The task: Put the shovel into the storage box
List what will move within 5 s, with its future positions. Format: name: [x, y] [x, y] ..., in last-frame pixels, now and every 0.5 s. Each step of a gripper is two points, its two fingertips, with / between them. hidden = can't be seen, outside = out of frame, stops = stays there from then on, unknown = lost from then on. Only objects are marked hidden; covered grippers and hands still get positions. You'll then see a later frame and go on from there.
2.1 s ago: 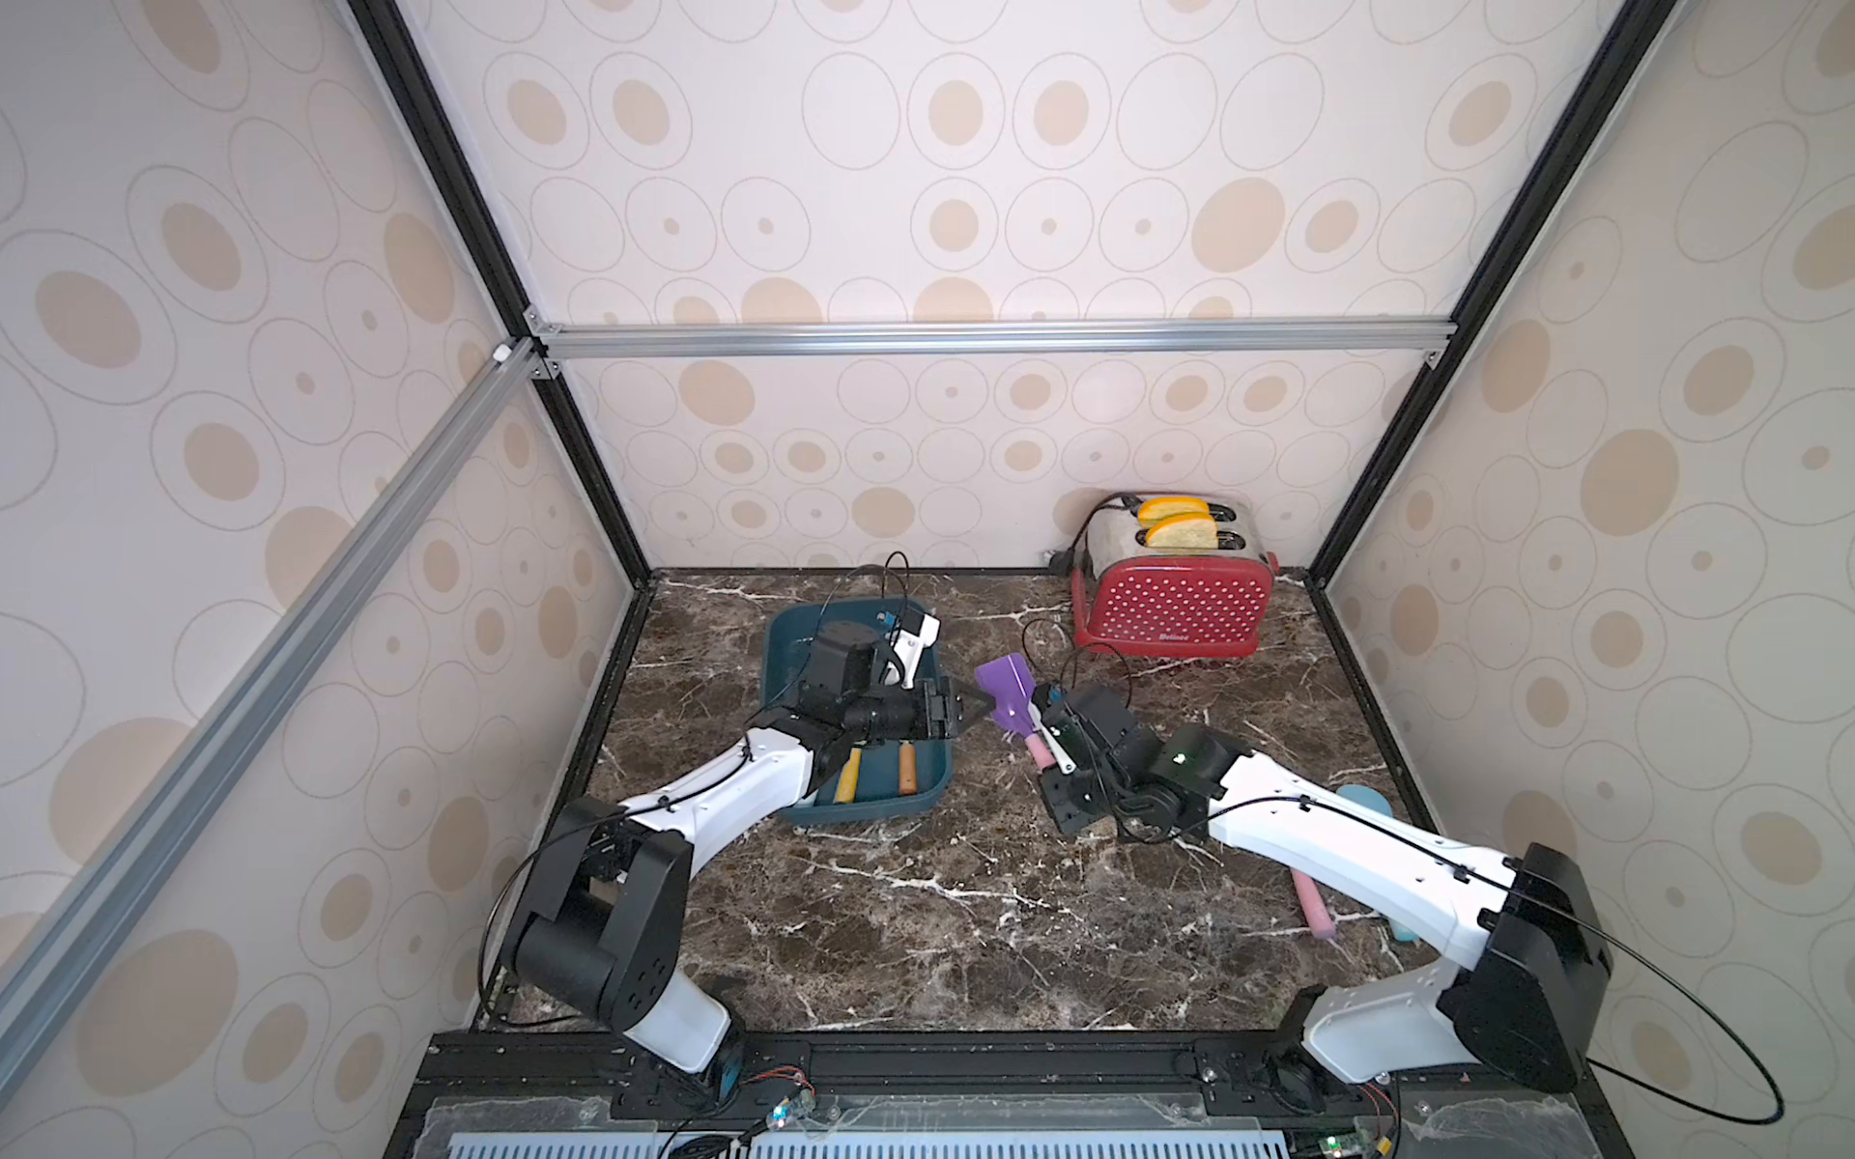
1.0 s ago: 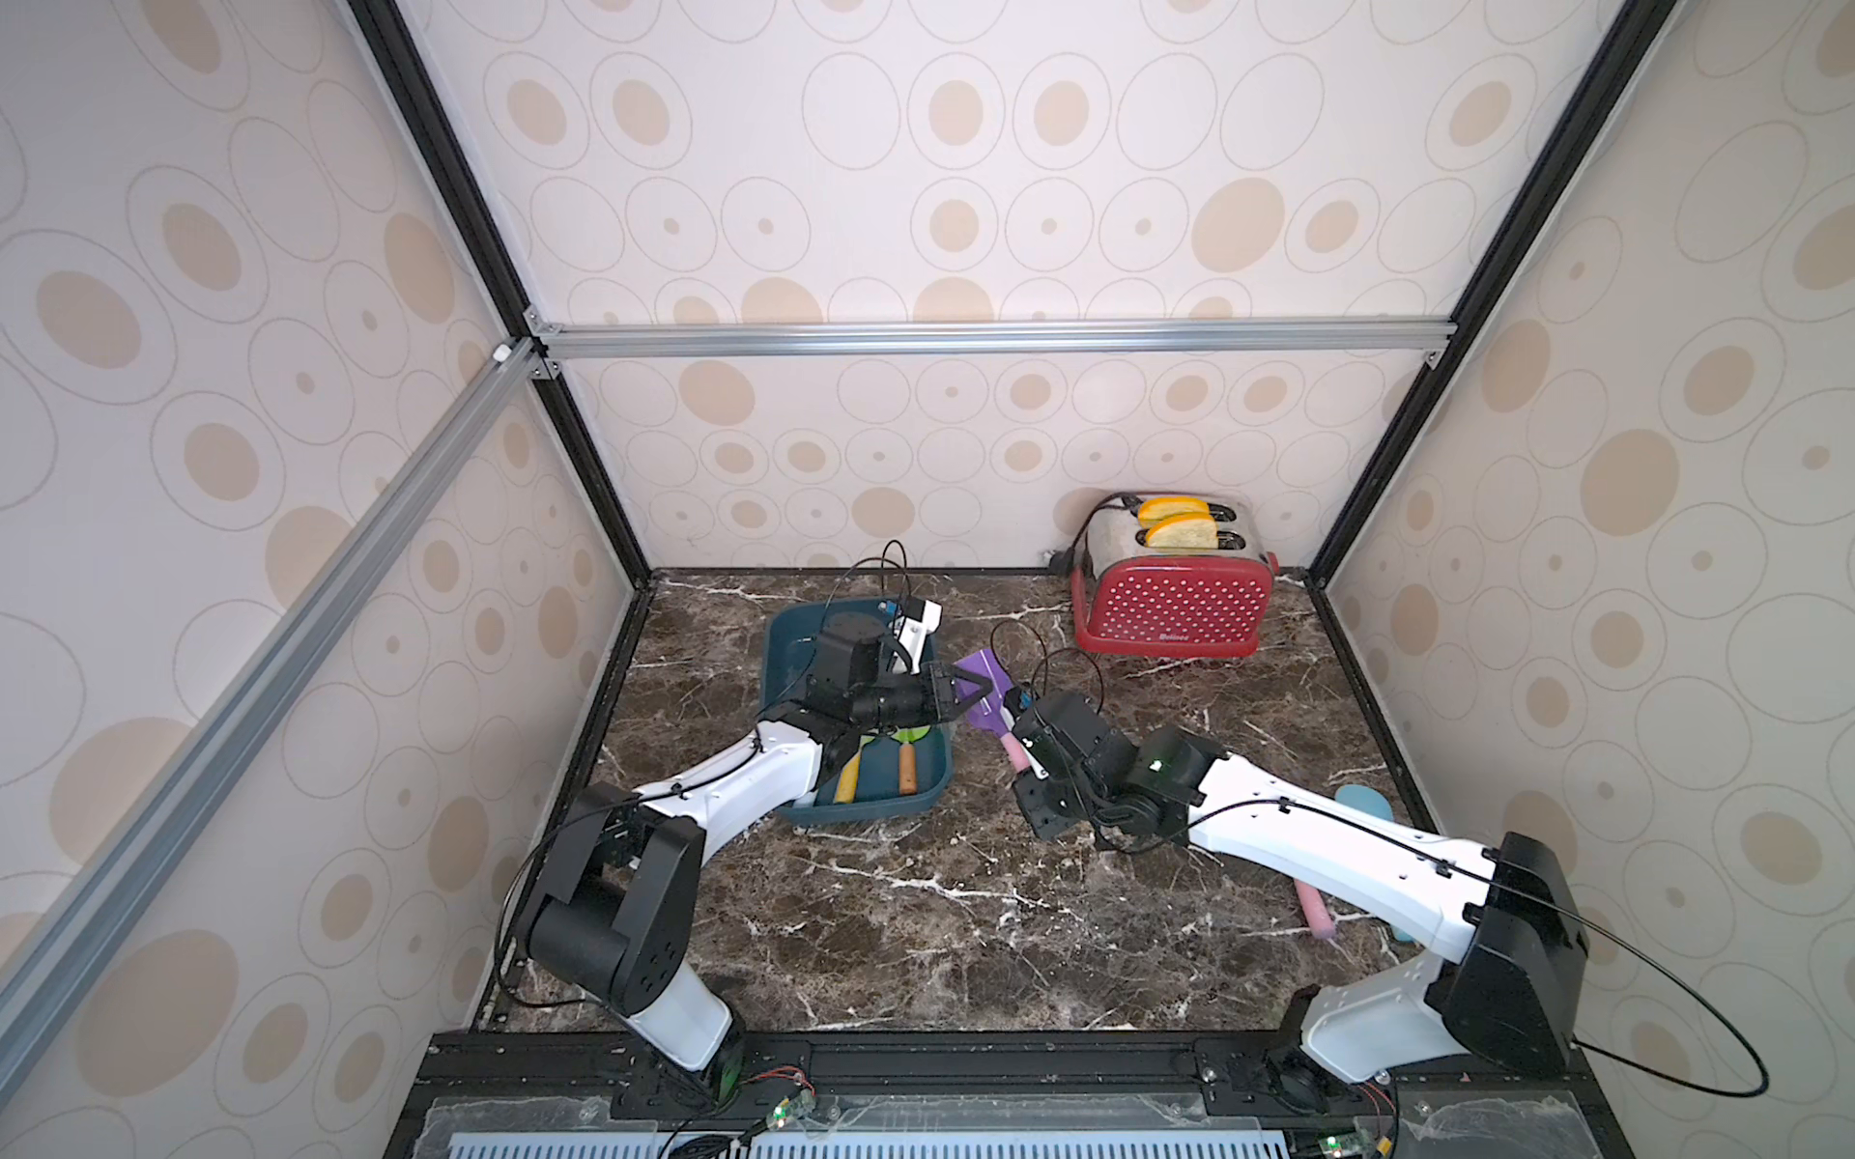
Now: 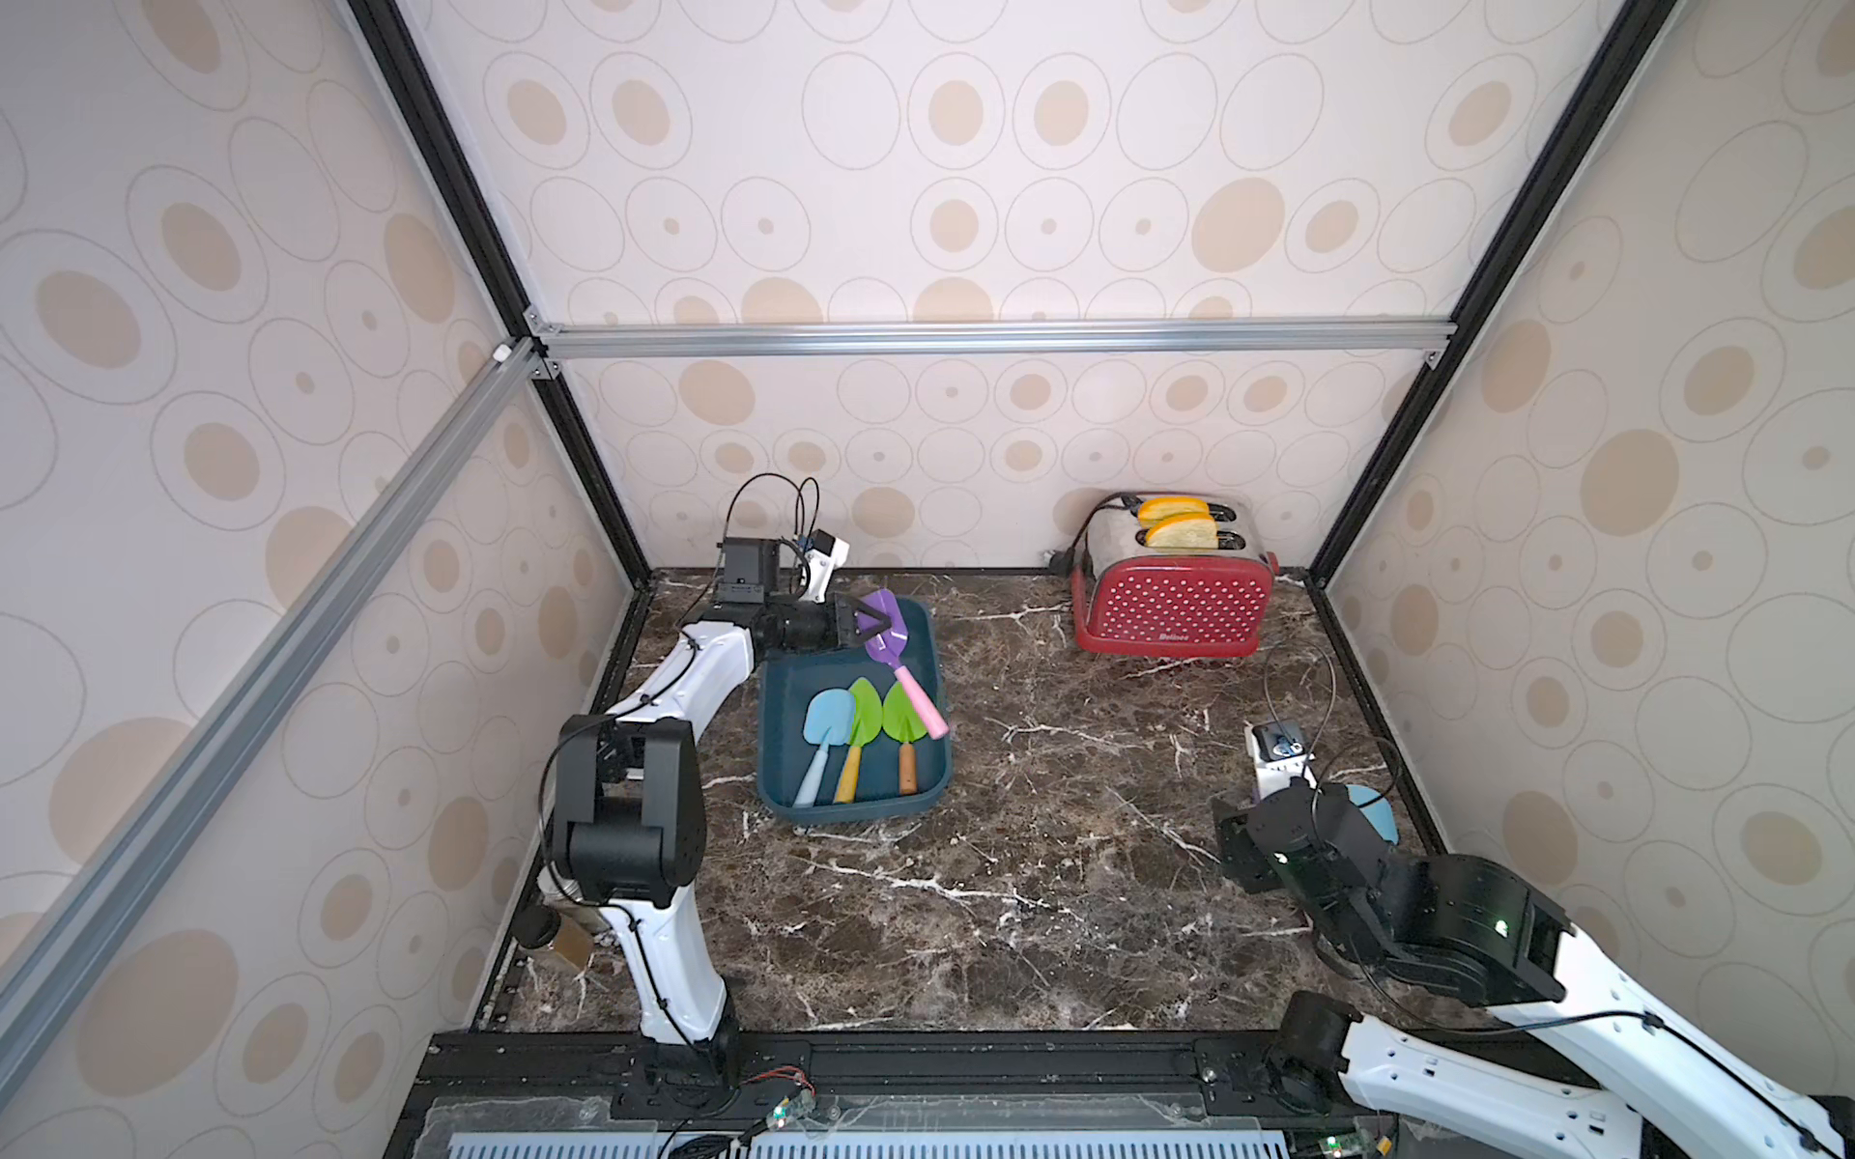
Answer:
purple shovel with pink handle: [896, 652] [901, 693] [911, 713] stops
purple shovel with pink handle: hidden [1290, 849] [1290, 849] [1290, 849] [1290, 849] [1290, 849] [1280, 839] [1249, 815] [1227, 819] [1180, 815] [1083, 724]
robot's left gripper: [884, 624]/[891, 622] [891, 663]/[899, 660] [892, 689]/[903, 686] [881, 652]/[904, 648] [895, 638]/[922, 637] [893, 638]/[920, 638] [892, 635]/[919, 635] [891, 634]/[919, 635] [892, 633]/[919, 633] [897, 638]/[926, 636] [934, 689]/[960, 683]
robot's right gripper: [1215, 803]/[1286, 787] [1251, 820]/[1333, 812] [1253, 821]/[1337, 815] [1293, 821]/[1374, 835] [1269, 829]/[1328, 856] [1263, 850]/[1319, 881] [1257, 839]/[1285, 855] [1218, 829]/[1246, 844] [1214, 849]/[1227, 857] [1179, 852]/[1193, 854] [1091, 757]/[1104, 752]

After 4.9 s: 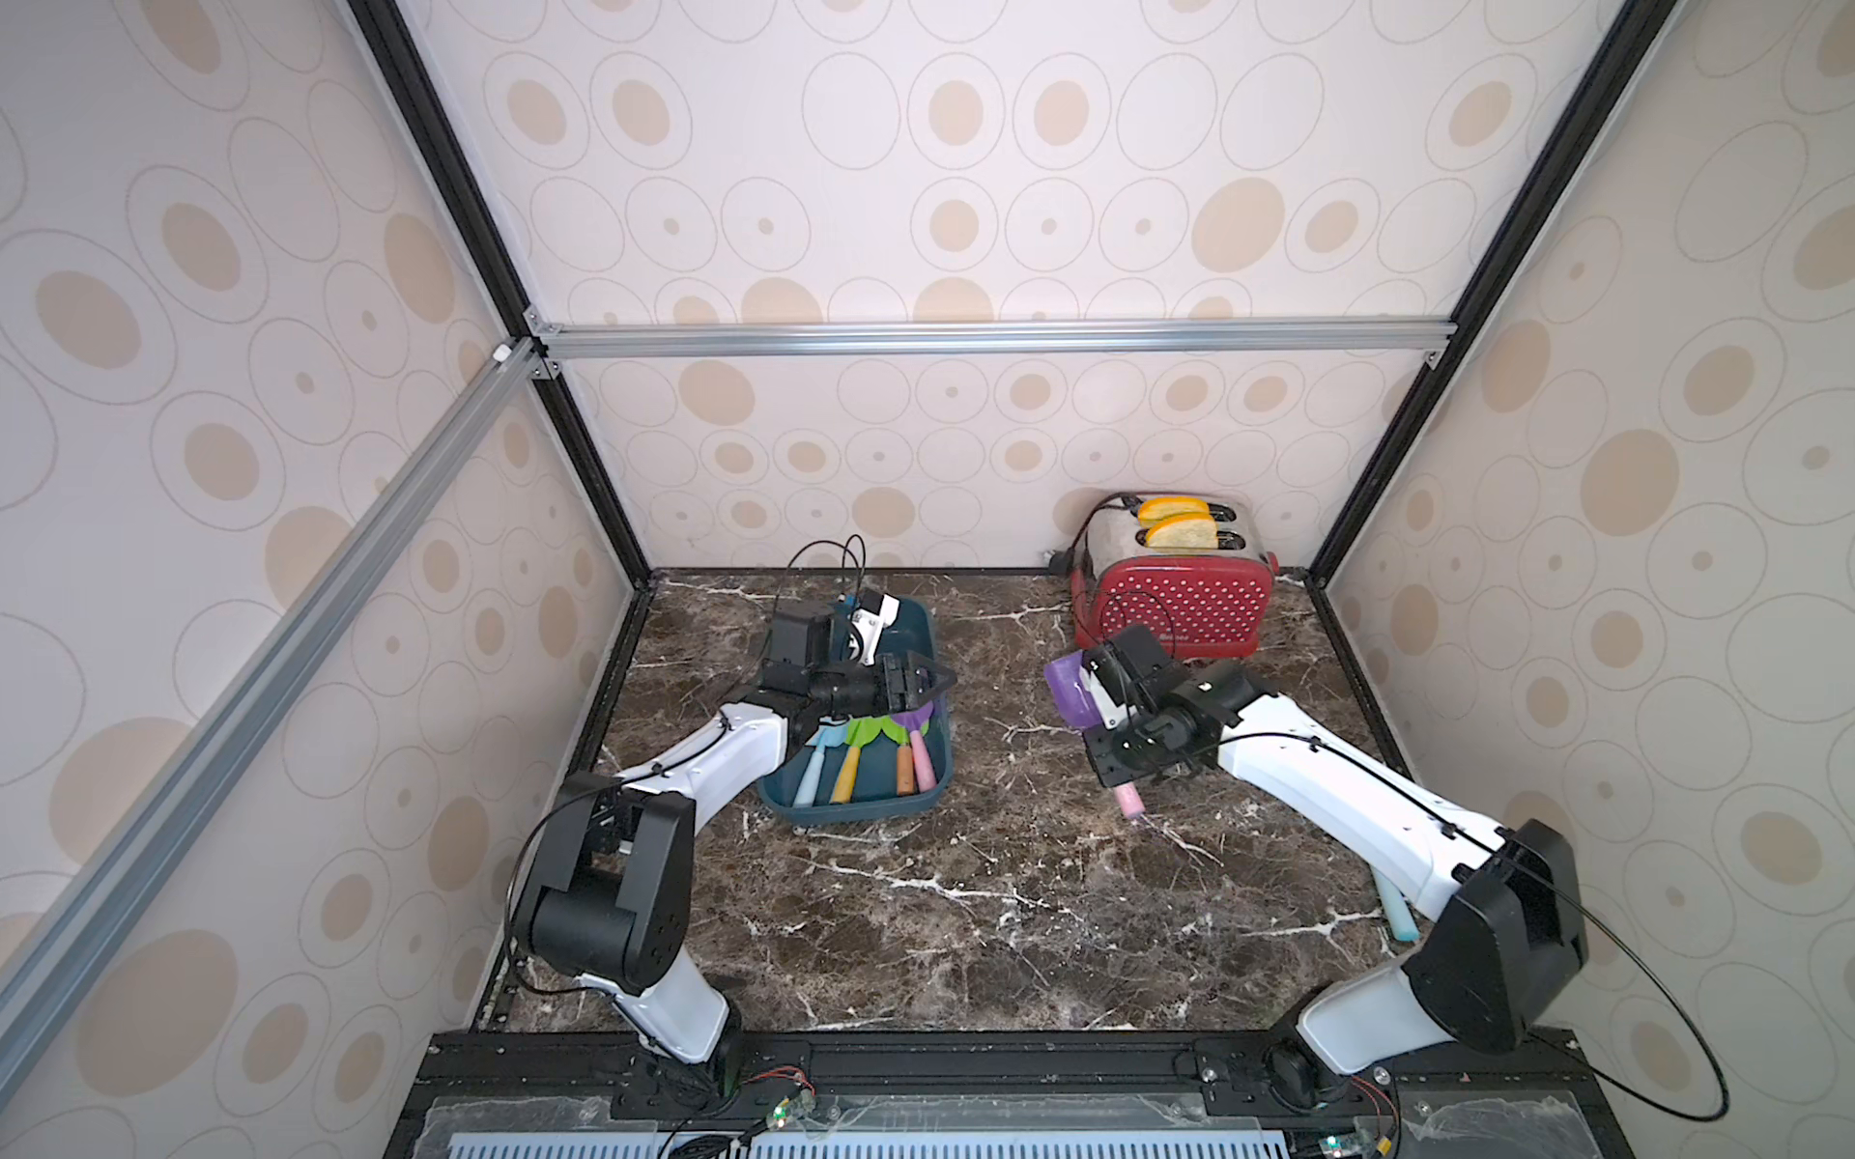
purple shovel with pink handle: [1090, 724] [1038, 721] [1016, 713] [1007, 716] [991, 711] [907, 676] [887, 688] [892, 711] [909, 721] stops
robot's left gripper: [929, 684]/[955, 678] [955, 681]/[982, 678] [967, 686]/[987, 683] [982, 680]/[985, 680] [964, 670]/[967, 669] [864, 617]/[867, 617] [869, 653]/[873, 652] [866, 684]/[873, 682] [871, 686]/[888, 681] [865, 623]/[887, 620] [869, 628]/[889, 624]
robot's right gripper: [1102, 762]/[1115, 758] [1055, 758]/[1068, 750] [1026, 751]/[1039, 743] [1020, 756]/[1033, 748] [1085, 742]/[1143, 714] [1249, 783]/[1335, 776] [1274, 809]/[1362, 810] [1265, 804]/[1352, 805] [1265, 805]/[1353, 807] [1361, 837]/[1444, 874] [1363, 867]/[1430, 917]

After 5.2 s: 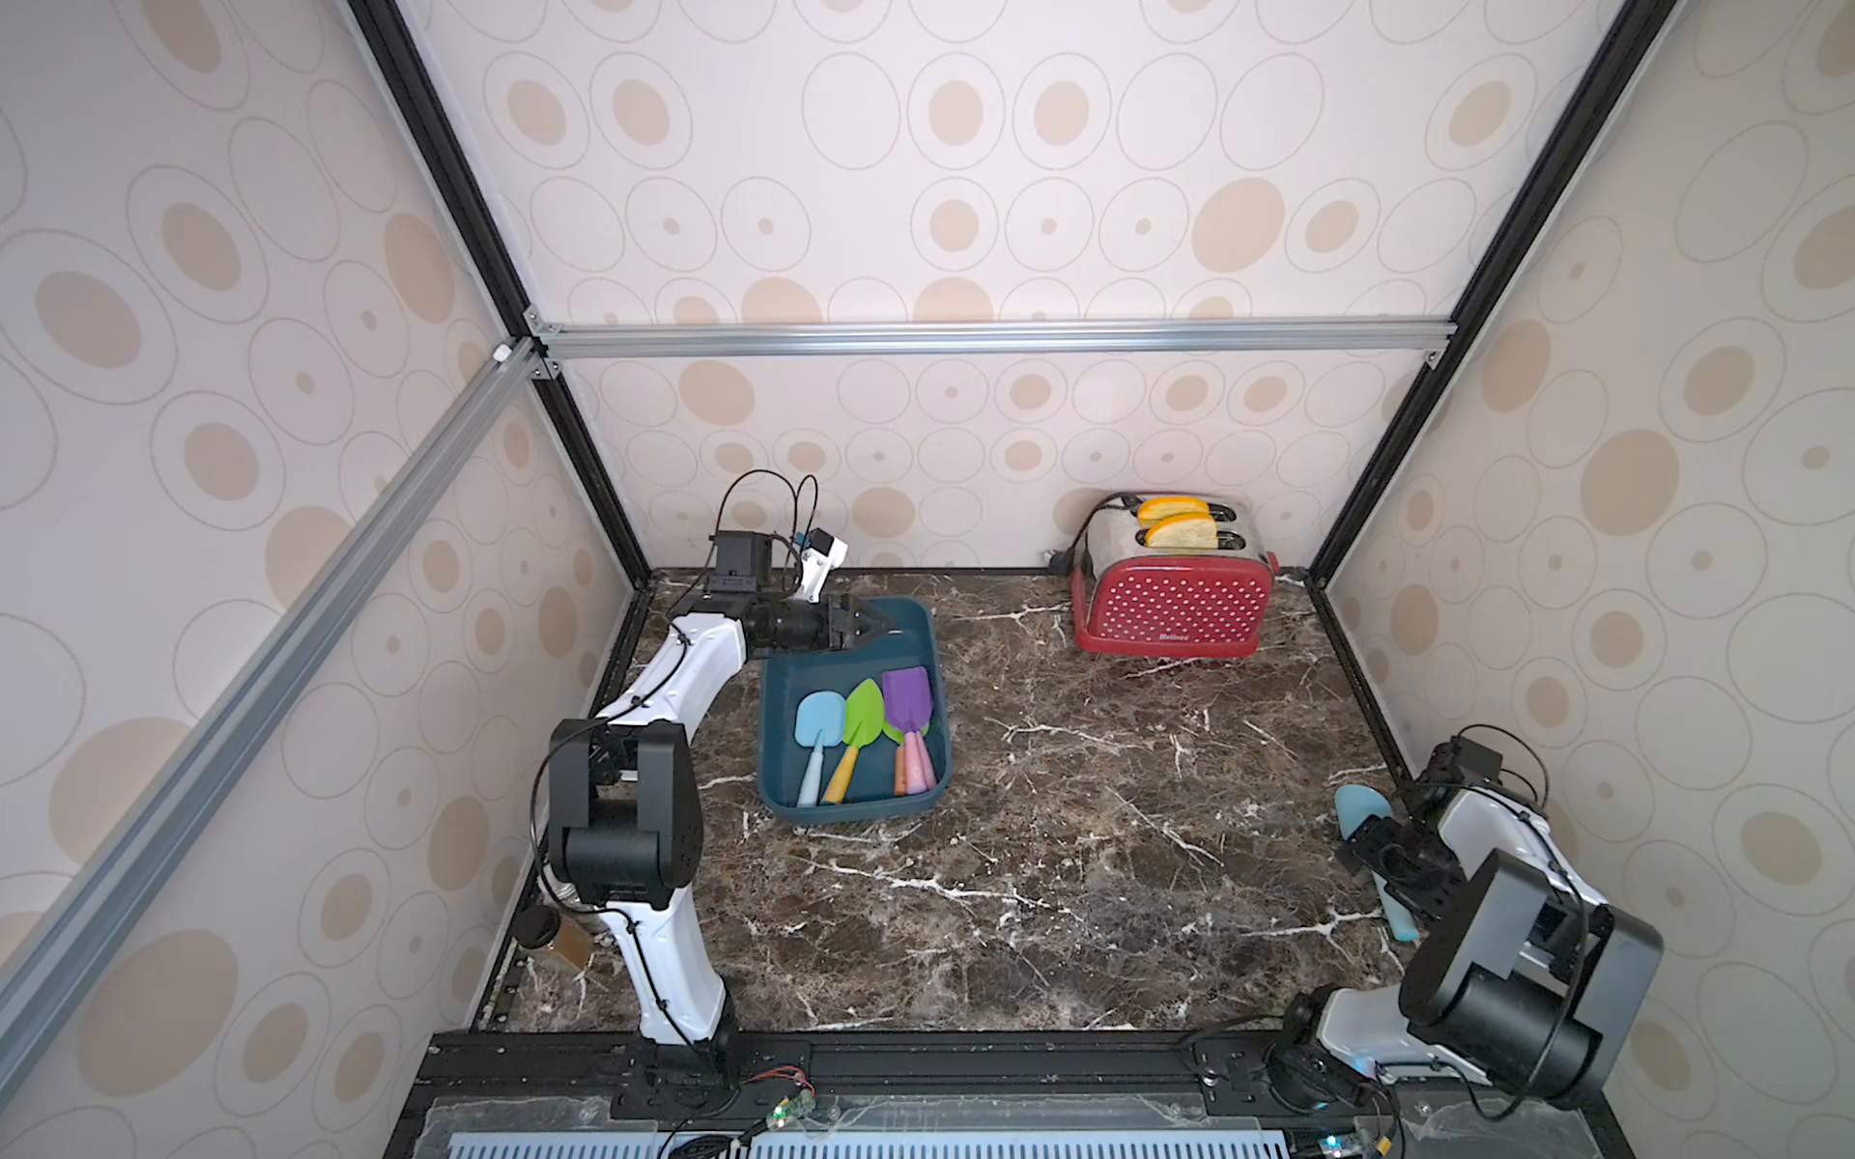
light blue shovel: [1377, 855] [1377, 853] [1344, 835] [1230, 756] [1117, 716] [1059, 715] [1048, 711] [1054, 700] [1018, 686] [937, 684] [888, 704]
robot's left gripper: [870, 628]/[890, 625] [869, 629]/[889, 627] [869, 628]/[893, 625] [916, 652]/[939, 646] [993, 660]/[1019, 663] [1007, 678]/[1029, 678] [1025, 683]/[1029, 683] [1028, 674]/[1031, 673] [1020, 657]/[1022, 656] [873, 624]/[877, 623] [869, 680]/[871, 680]
robot's right gripper: [1356, 872]/[1420, 923] [1343, 875]/[1384, 911] [1348, 878]/[1356, 885] [1219, 782]/[1232, 786] [1096, 764]/[1109, 760] [1068, 766]/[1081, 760] [1063, 765]/[1076, 759] [1067, 755]/[1084, 745] [1128, 714]/[1186, 689] [1189, 778]/[1266, 753] [1216, 786]/[1298, 764]

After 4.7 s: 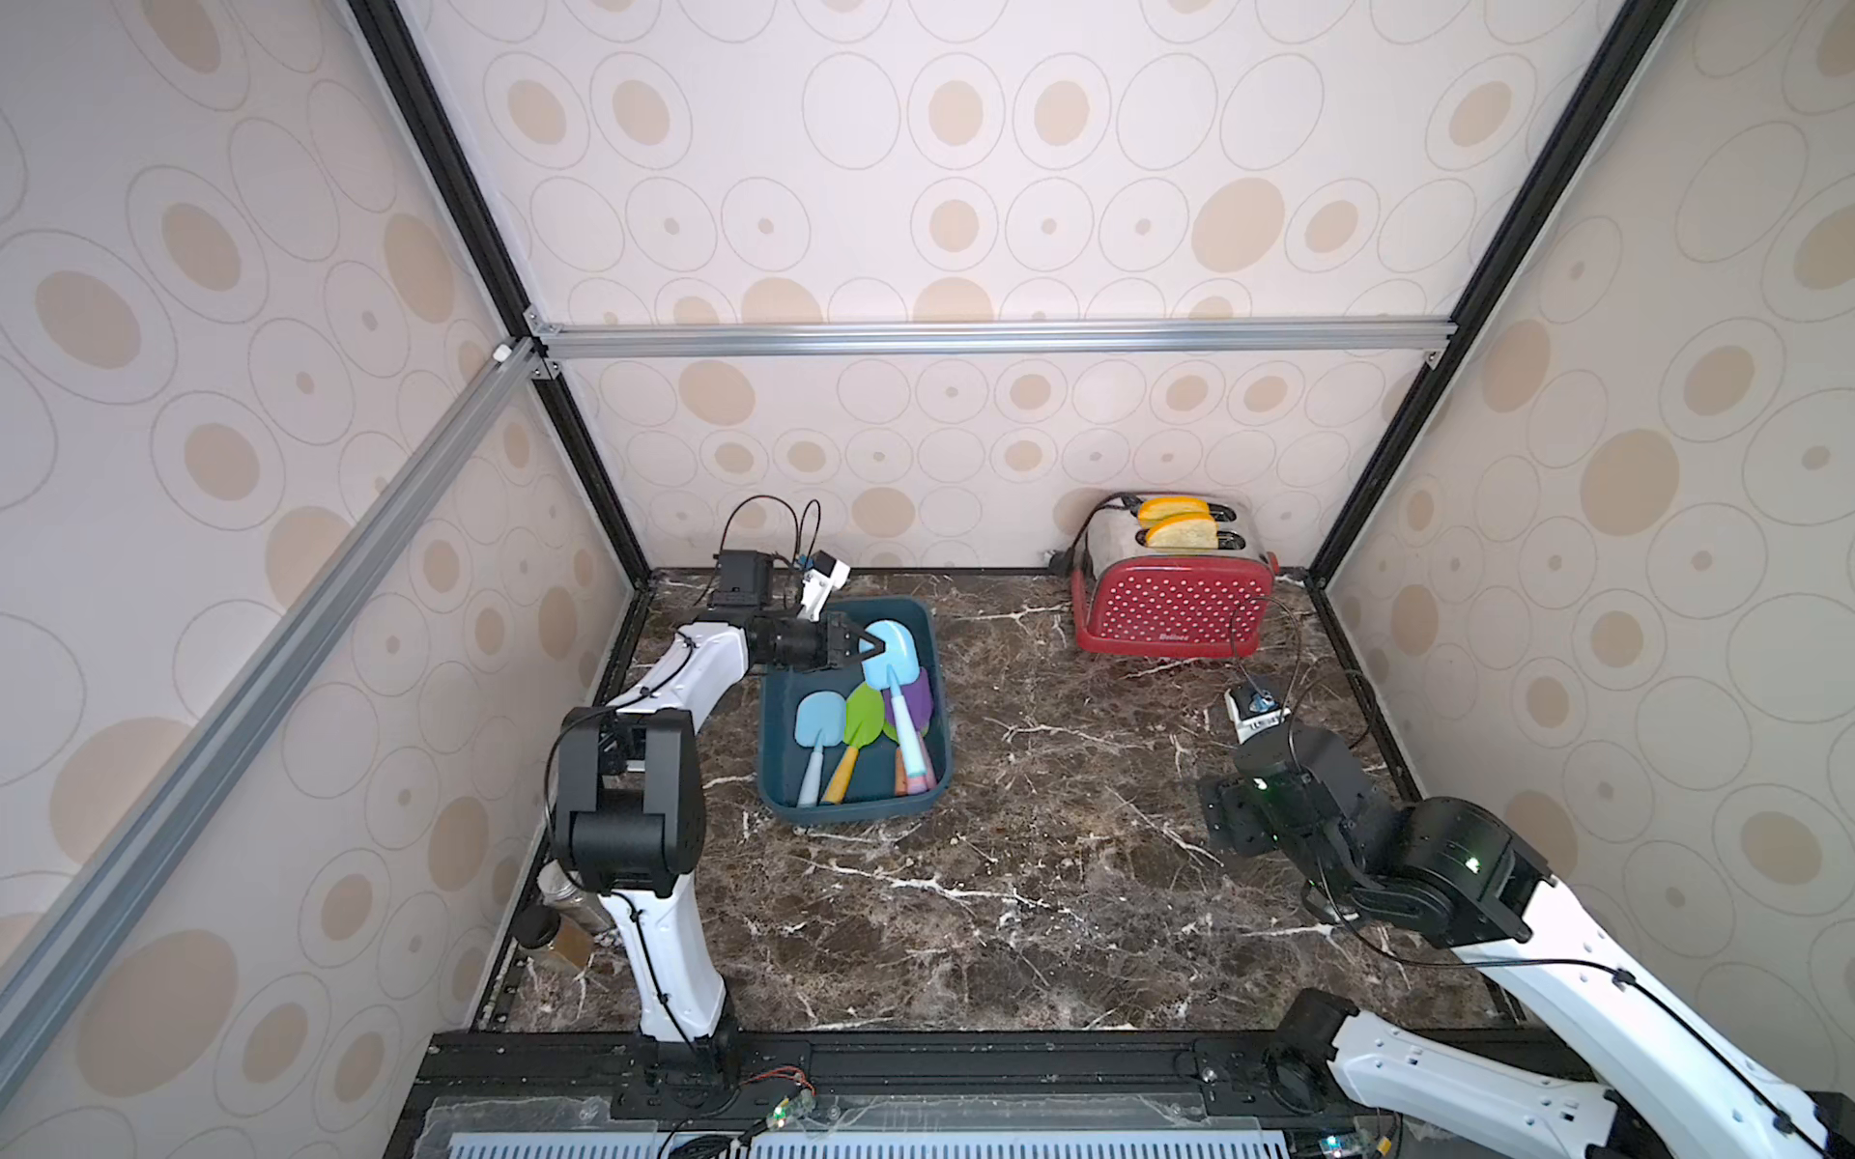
purple shovel with pink handle: [913, 719] [913, 719] [913, 719] [913, 719] [913, 719] [913, 719] [913, 719] [913, 719] [913, 711] [916, 695] [919, 674]
purple shovel with pink handle: [910, 721] [910, 721] [910, 721] [910, 721] [910, 721] [910, 721] [910, 721] [910, 721] [908, 711] [910, 695] [913, 671]
light blue shovel: [899, 687] [878, 719] [867, 730] [861, 733] [858, 733] [858, 733] [858, 733] [858, 733] [858, 721] [861, 701] [863, 674]
teal storage box: [852, 710] [852, 710] [852, 710] [852, 710] [852, 710] [852, 710] [852, 710] [852, 710] [855, 697] [858, 678] [863, 656]
light blue shovel: [817, 739] [817, 739] [817, 739] [806, 742] [806, 742] [806, 742] [806, 742] [806, 742] [806, 727] [808, 704] [817, 677]
green shovel with yellow handle: [855, 736] [855, 736] [855, 736] [855, 736] [855, 736] [855, 736] [855, 736] [855, 736] [855, 723] [858, 701] [861, 679]
green shovel with orange handle: [896, 736] [896, 736] [896, 736] [896, 736] [896, 736] [896, 736] [896, 736] [896, 736] [893, 726] [893, 707] [893, 683]
robot's left gripper: [878, 646]/[880, 646] [865, 683]/[867, 682] [857, 702]/[861, 701] [837, 700]/[869, 691] [785, 628]/[845, 625] [763, 722]/[833, 714] [729, 802]/[802, 783] [750, 832]/[801, 817] [751, 827]/[812, 812] [764, 795]/[826, 782] [768, 749]/[836, 738]
robot's right gripper: [1206, 781]/[1286, 758] [1215, 789]/[1296, 768] [1210, 792]/[1292, 770] [1208, 797]/[1289, 775] [1227, 781]/[1318, 778] [1189, 791]/[1269, 793] stops

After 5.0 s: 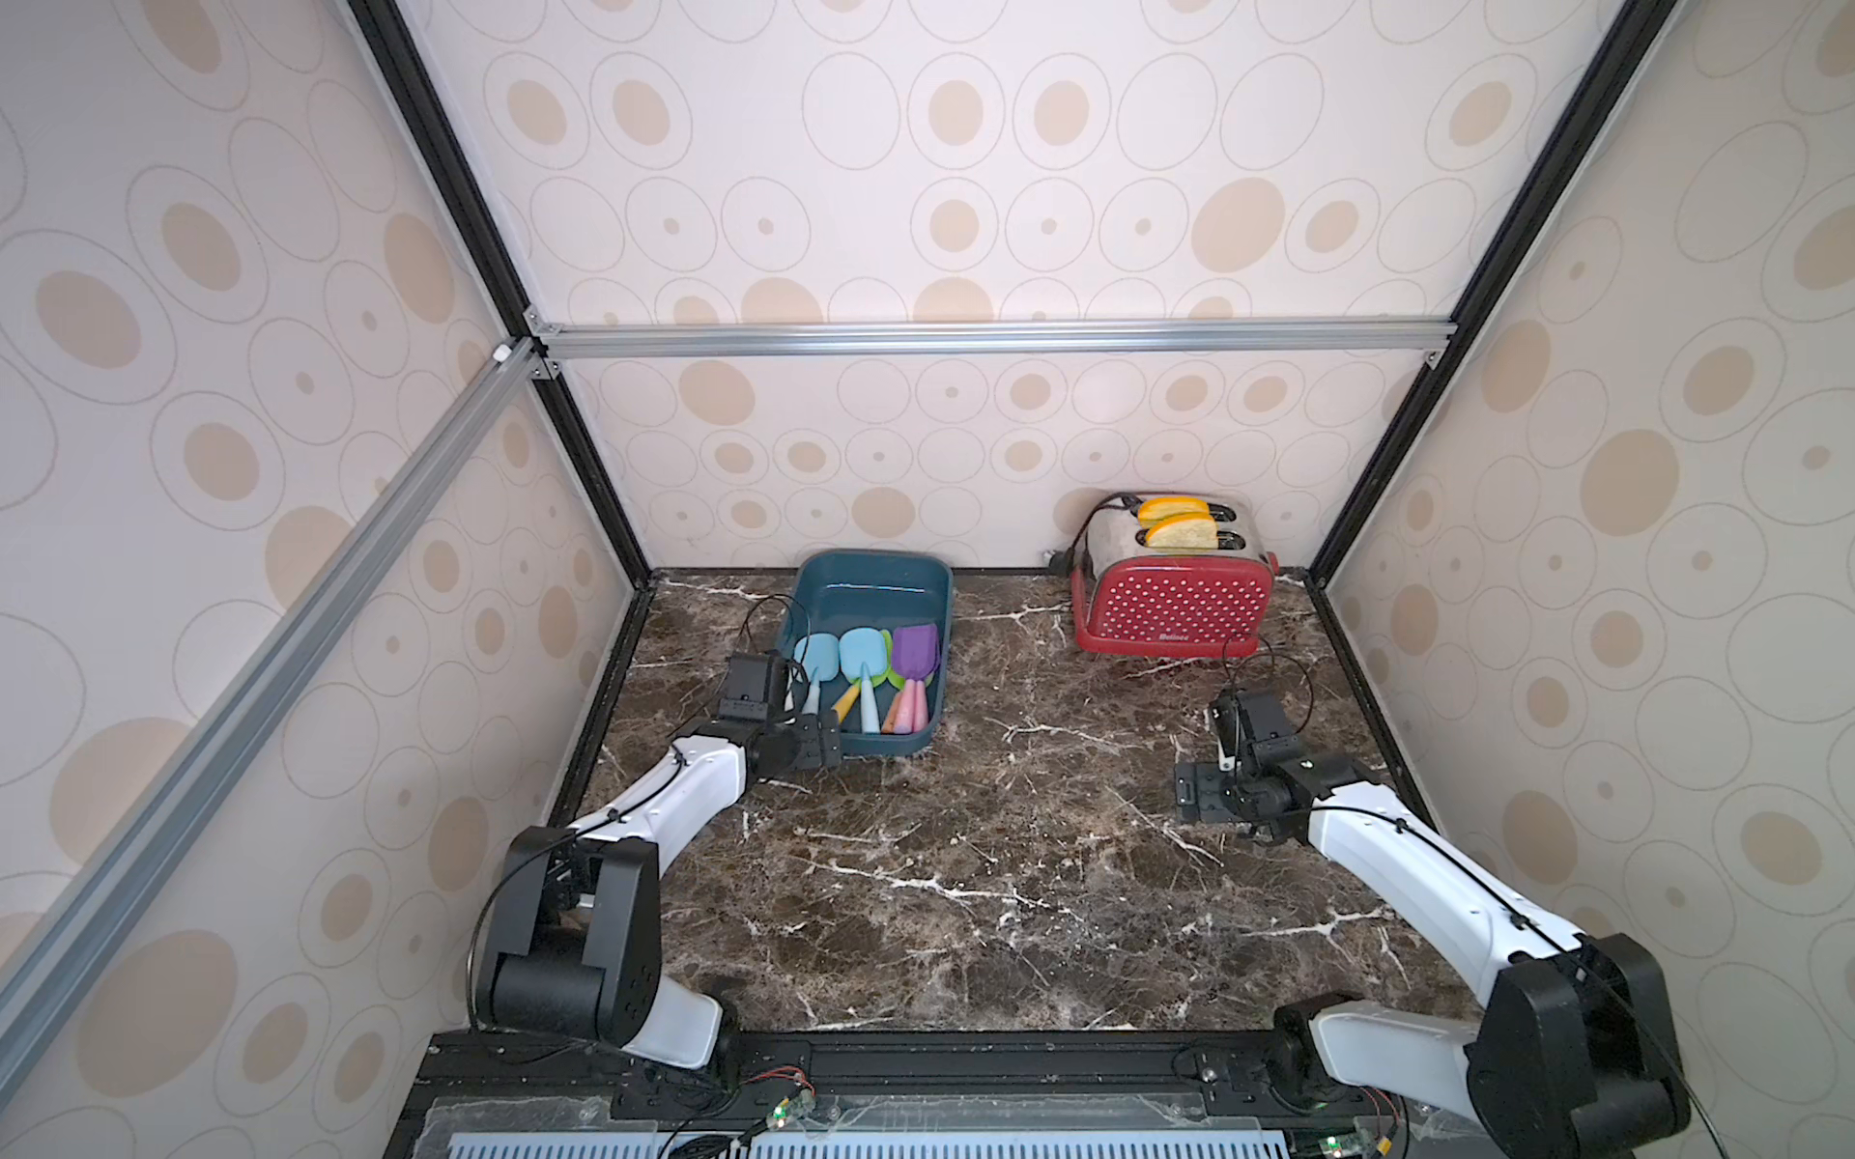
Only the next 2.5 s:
robot's left gripper: [767, 750]/[835, 739] [685, 747]/[763, 729] [665, 757]/[739, 741] [689, 732]/[760, 724] stops
robot's right gripper: [1187, 793]/[1265, 792] [1199, 774]/[1279, 773] [1228, 759]/[1307, 756] [1233, 740]/[1309, 740] [1207, 742]/[1279, 734] [1204, 729]/[1275, 719]

